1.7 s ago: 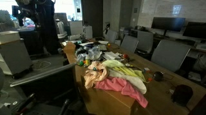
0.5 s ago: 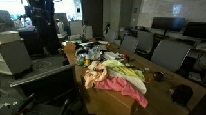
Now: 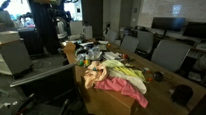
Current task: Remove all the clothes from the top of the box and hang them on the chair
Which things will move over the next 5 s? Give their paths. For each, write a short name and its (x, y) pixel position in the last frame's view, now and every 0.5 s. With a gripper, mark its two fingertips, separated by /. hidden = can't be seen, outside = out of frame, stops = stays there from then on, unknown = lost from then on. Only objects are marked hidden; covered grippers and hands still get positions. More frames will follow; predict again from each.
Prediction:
peach printed shirt: (95, 74) (95, 74) (95, 74) (95, 74) (95, 74) (95, 74) (95, 74) (95, 75) (95, 75) (95, 74) (94, 70)
gripper: (68, 27)/(57, 26) (79, 36)/(69, 35) (85, 43)/(77, 43) (90, 51)/(83, 50) (90, 58)/(84, 55) (93, 64)/(87, 60) (94, 66)/(89, 63) (94, 67)/(89, 65) (93, 67)/(91, 66) (91, 64)/(91, 64) (88, 53)/(88, 53)

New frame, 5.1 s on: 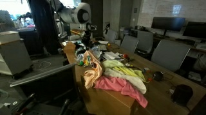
peach printed shirt: (93, 69) (84, 57) (76, 52) (68, 46) (61, 43) (57, 55) (57, 58) (56, 61) (53, 62) (43, 63) (41, 64)
gripper: (88, 51)/(87, 50) (80, 31)/(80, 31) (69, 12)/(68, 12) (60, 4)/(59, 4) (50, 10)/(49, 10) (46, 20)/(46, 20) (46, 29)/(45, 29) (46, 32)/(45, 32) (38, 28)/(38, 28) (28, 28)/(28, 28) (27, 30)/(26, 30)

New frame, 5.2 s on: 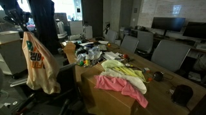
peach printed shirt: (41, 65) (41, 66) (41, 67) (42, 68) (42, 69) (44, 80) stops
gripper: (27, 31)/(27, 31) (28, 32)/(27, 32) (28, 36)/(28, 36) (29, 38)/(29, 38) (28, 41)/(27, 41) (30, 40)/(22, 41) (33, 35)/(17, 35) (54, 24)/(40, 24) (73, 26)/(62, 26) (82, 38)/(73, 36) (80, 49)/(75, 46)

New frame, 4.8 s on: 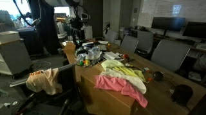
gripper: (81, 45)/(75, 43) (79, 55)/(75, 51) (78, 65)/(75, 61) (82, 71)/(80, 65) (88, 70)/(87, 64) (90, 77)/(89, 71) (94, 80)/(93, 74) (96, 80)/(95, 74) (97, 80)/(95, 74) (96, 79)/(95, 76) (96, 77)/(96, 77)

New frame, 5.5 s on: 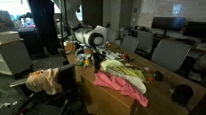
pink cloth: (121, 86) (112, 79) (98, 70) (83, 61) (71, 56) (63, 56) (56, 59) (50, 61) stops
gripper: (96, 73)/(96, 73) (91, 62)/(91, 62) (83, 47)/(83, 47) (73, 34)/(73, 34) (61, 27)/(61, 27) (50, 26)/(50, 26) (40, 31)/(39, 31) (32, 35)/(31, 35) (32, 36)/(31, 36) (33, 37)/(32, 37) (35, 36)/(34, 36)

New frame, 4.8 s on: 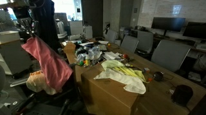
pink cloth: (49, 62) (51, 63) (58, 77) stops
gripper: (34, 37)/(34, 37) (35, 35)/(34, 35) (39, 33)/(31, 35) (46, 28)/(33, 30) (66, 23)/(55, 23) (81, 32)/(73, 31) (90, 45)/(83, 43) (95, 56)/(89, 53) (97, 63)/(93, 59) (100, 70)/(96, 65) (104, 74)/(100, 69)

